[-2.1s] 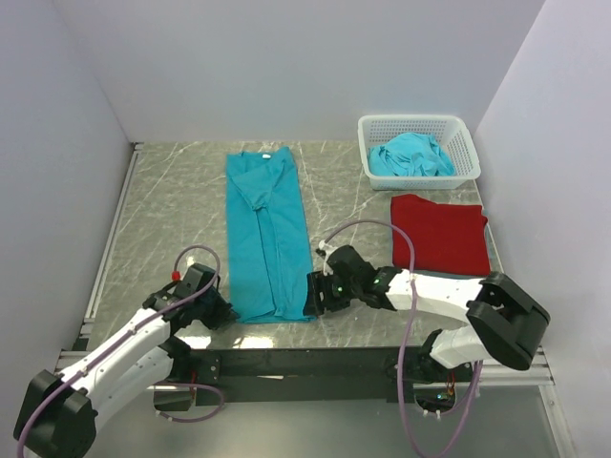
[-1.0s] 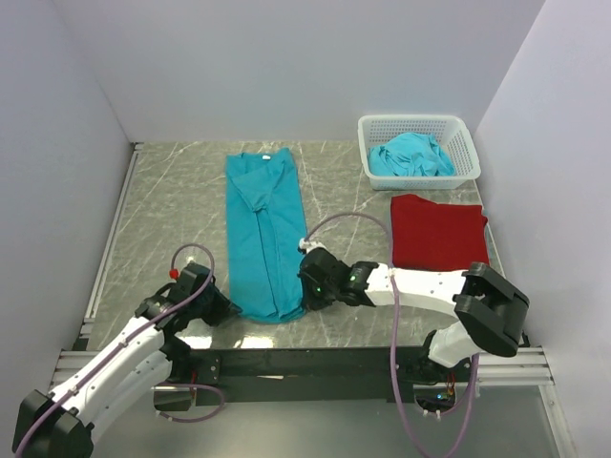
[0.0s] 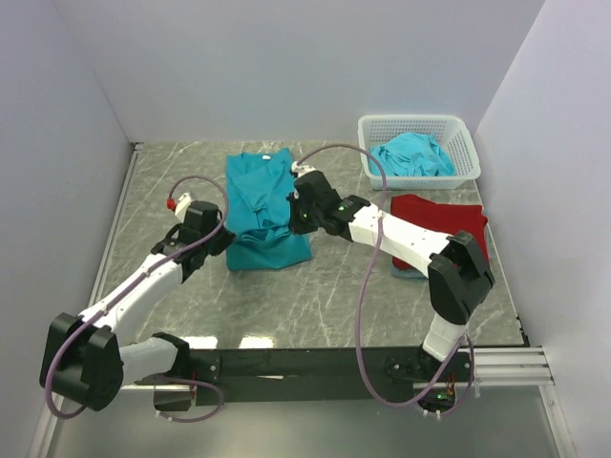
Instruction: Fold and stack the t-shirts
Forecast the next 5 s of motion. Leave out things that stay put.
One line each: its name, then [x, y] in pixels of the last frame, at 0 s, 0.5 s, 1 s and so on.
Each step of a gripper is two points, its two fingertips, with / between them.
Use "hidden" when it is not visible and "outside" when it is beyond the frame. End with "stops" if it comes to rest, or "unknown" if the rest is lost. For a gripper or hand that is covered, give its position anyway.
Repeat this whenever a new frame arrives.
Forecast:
robot's left gripper: [232, 235]/[232, 235] [230, 221]/[231, 220] [233, 214]/[233, 213] [228, 216]/[237, 208] [225, 212]/[238, 202] [209, 243]/[229, 226] [210, 275]/[228, 254] [212, 273]/[230, 253] [223, 263]/[228, 258] [231, 258]/[231, 258] [232, 258]/[232, 258]
robot's right gripper: [291, 226]/[291, 226] [289, 214]/[289, 214] [288, 204]/[288, 204] [286, 204]/[290, 204] [282, 209]/[305, 206] [305, 235]/[330, 232] [307, 245]/[331, 242] [299, 246]/[322, 245] [299, 248]/[318, 247] stops

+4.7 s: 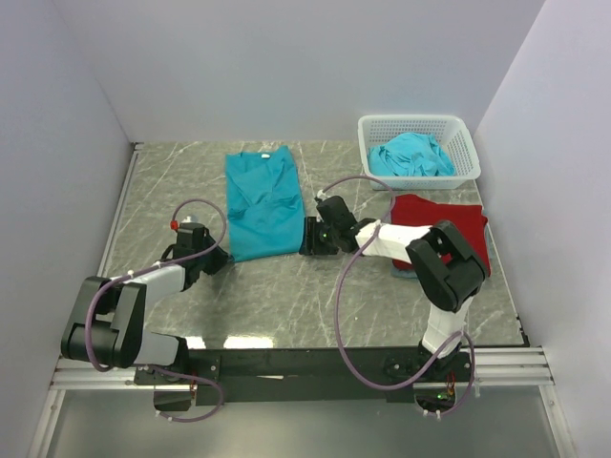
teal t-shirt: [265, 206] [265, 206] [271, 218] [285, 246] [293, 252] [294, 238] [294, 232] [293, 227] [290, 222] stops
robot's left gripper: [232, 258]/[232, 258] [232, 258]/[232, 258] [235, 267]/[235, 267] [249, 306]/[249, 306] [256, 294]/[256, 294] [254, 248]/[254, 248] [246, 219]/[246, 219] [243, 205]/[243, 205] [246, 194]/[246, 194] [243, 191]/[251, 186] [241, 189]/[264, 174]
robot's right gripper: [300, 252]/[313, 252] [303, 248]/[311, 248] [311, 256]/[311, 256] [325, 304]/[325, 304] [334, 293]/[334, 293] [336, 243]/[336, 243] [334, 215]/[334, 215] [327, 204]/[327, 204] [322, 191]/[322, 191] [311, 187]/[326, 190] [310, 196]/[330, 200]

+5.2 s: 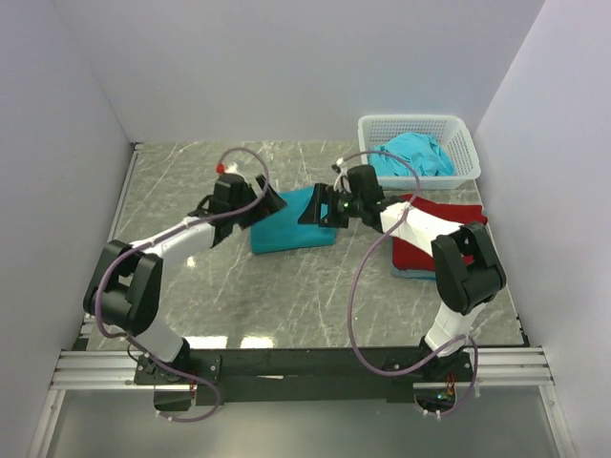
teal t-shirt: [292, 220] [292, 222] [292, 222] [292, 222] [292, 222] [295, 232] [300, 245] [346, 250] [378, 246] [401, 237] [413, 228]
robot's left gripper: [261, 216]/[284, 203] [265, 246]/[286, 232] [236, 212]/[261, 198] [185, 209]/[211, 188] [187, 219]/[214, 199] [182, 219]/[209, 198] [181, 220]/[207, 199] [177, 222]/[204, 201] [171, 223]/[197, 200] [169, 224]/[194, 200] [164, 227]/[189, 202]
robot's right gripper: [300, 220]/[318, 223] [304, 240]/[324, 244] [317, 212]/[341, 214] [313, 209]/[339, 210] [308, 218]/[329, 218] [309, 223]/[311, 223] [322, 240]/[324, 239] [372, 233]/[374, 233] [400, 233]/[402, 233] [410, 213]/[412, 213] [423, 203]/[425, 203]

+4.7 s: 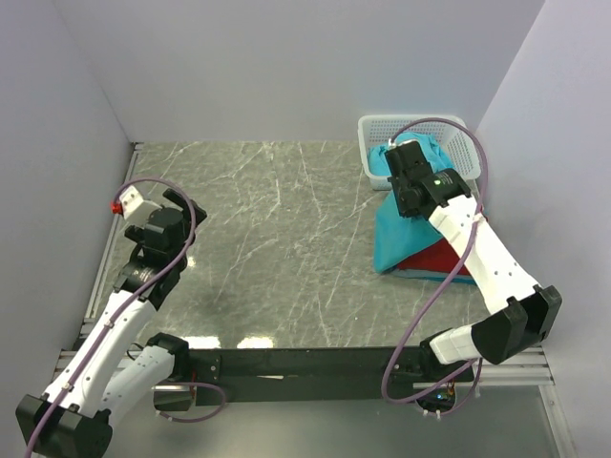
teal t-shirt: [408, 230] [418, 226] [427, 229] [434, 232] [435, 233] stops
robot's left gripper: [166, 226]/[191, 201] [164, 228]/[189, 204] [162, 228]/[187, 203] [158, 230]/[182, 204] [158, 230]/[182, 204] [158, 235]/[183, 209] [158, 232]/[182, 205] [162, 233]/[186, 207] [162, 233]/[186, 207] [162, 233]/[186, 207] [177, 222]/[201, 199]
robot's right gripper: [415, 208]/[417, 207] [434, 205]/[436, 205] [455, 219]/[457, 218] [464, 225]/[465, 225] [453, 225]/[483, 227] [451, 191]/[484, 200] [425, 196]/[455, 205] [439, 200]/[466, 211] [441, 201]/[468, 212] [463, 169]/[493, 182] [392, 203]/[417, 210]

